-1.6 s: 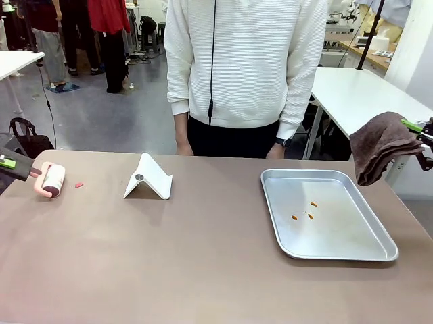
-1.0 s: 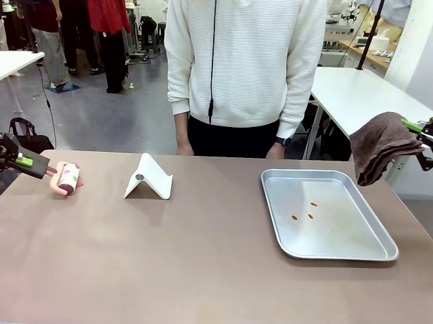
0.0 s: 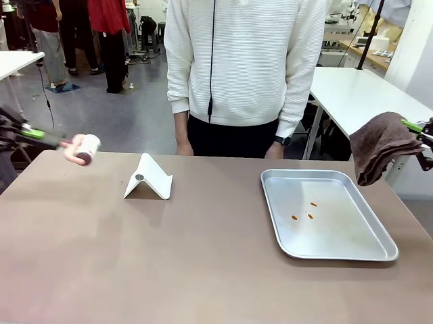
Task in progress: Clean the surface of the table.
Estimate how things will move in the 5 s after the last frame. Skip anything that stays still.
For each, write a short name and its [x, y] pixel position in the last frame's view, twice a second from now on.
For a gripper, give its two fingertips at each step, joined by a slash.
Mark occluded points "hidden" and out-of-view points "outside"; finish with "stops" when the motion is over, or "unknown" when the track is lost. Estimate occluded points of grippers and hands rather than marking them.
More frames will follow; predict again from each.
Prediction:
brown cloth: [382, 144] [382, 144] [382, 144] [380, 147] [374, 160] [368, 173] [353, 191] [330, 204] [325, 208] [311, 209] [297, 210]
robot's left gripper: [45, 140]/[43, 146] outside outside outside stops
robot's right gripper: [398, 125]/[399, 124] [398, 125]/[399, 124] [398, 125]/[399, 124] [398, 125]/[399, 124] [397, 126]/[398, 125] [381, 158]/[381, 157] [361, 177]/[361, 177] [332, 199]/[331, 198] [318, 207]/[317, 206] [296, 211]/[296, 211] [281, 212]/[280, 211]

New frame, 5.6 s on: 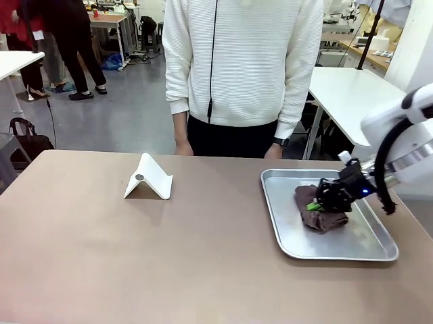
pink lint roller with black handle: hidden hidden hidden hidden hidden hidden hidden hidden [10, 109] [70, 115] [129, 129]
brown cloth: [320, 208] [350, 210] [321, 159] [359, 148] [384, 162] [394, 168] [393, 168] [388, 166] [343, 151] [278, 147] [233, 162]
small red paper scrap: hidden hidden hidden hidden hidden hidden hidden hidden hidden [132, 130] [148, 137]
robot's left gripper: outside outside outside outside outside outside outside outside outside [47, 122]/[46, 127] [109, 112]/[104, 117]
robot's right gripper: [310, 211]/[309, 210] [347, 210]/[346, 210] [339, 153]/[339, 152] [376, 128]/[377, 126] [424, 144]/[425, 143] [421, 146]/[422, 144] [421, 146]/[422, 144] [421, 146]/[422, 144] [364, 131]/[364, 129] [277, 125]/[277, 124] [238, 145]/[238, 145]

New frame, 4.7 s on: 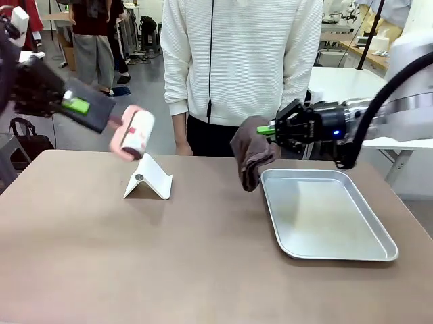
pink lint roller with black handle: [110, 119] [137, 135] [144, 144] [152, 150] [160, 154] [162, 159] [160, 165] [158, 169] [157, 170] [155, 170] [152, 169]
brown cloth: [253, 151] [226, 167] [221, 176] [217, 187] [221, 198] [226, 204] [227, 206] [227, 207] [227, 207] [228, 207] [232, 209]
small red paper scrap: [132, 130] [155, 141] [160, 150] [167, 157] [171, 161] [171, 166] [169, 171] [167, 174] [168, 175] stops
robot's left gripper: [83, 111]/[80, 117] [122, 127]/[117, 132] [127, 133]/[122, 137] [134, 142]/[128, 146] [152, 137]/[146, 140] [155, 143]/[148, 146] [154, 151]/[148, 153] [152, 153]/[146, 155] [151, 155]/[145, 157] [152, 155]/[138, 160] [150, 144]/[123, 155]
robot's right gripper: [258, 132]/[258, 131] [226, 152]/[226, 151] [222, 158]/[221, 157] [218, 164]/[218, 163] [223, 182]/[222, 181] [236, 186]/[235, 185] [238, 188]/[238, 188] [238, 190]/[238, 190] [237, 190]/[236, 189] [245, 200]/[234, 178] [247, 201]/[234, 176]

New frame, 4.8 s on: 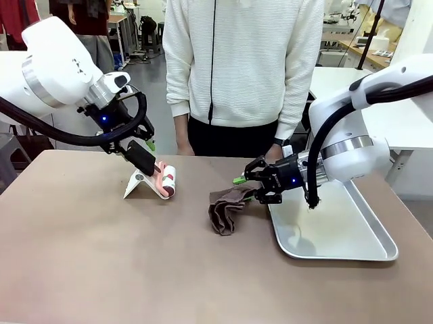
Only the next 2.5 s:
brown cloth: [229, 208] [235, 210] [241, 212] stops
robot's left gripper: [153, 150]/[132, 158] [137, 138]/[109, 150] [100, 127]/[74, 147] [59, 122]/[48, 153] [27, 133]/[33, 170] [57, 155]/[61, 188]
robot's right gripper: [244, 201]/[233, 178] [250, 200]/[237, 175] [271, 193]/[260, 163] [281, 194]/[280, 158] [313, 180]/[327, 142] [338, 159]/[352, 121]

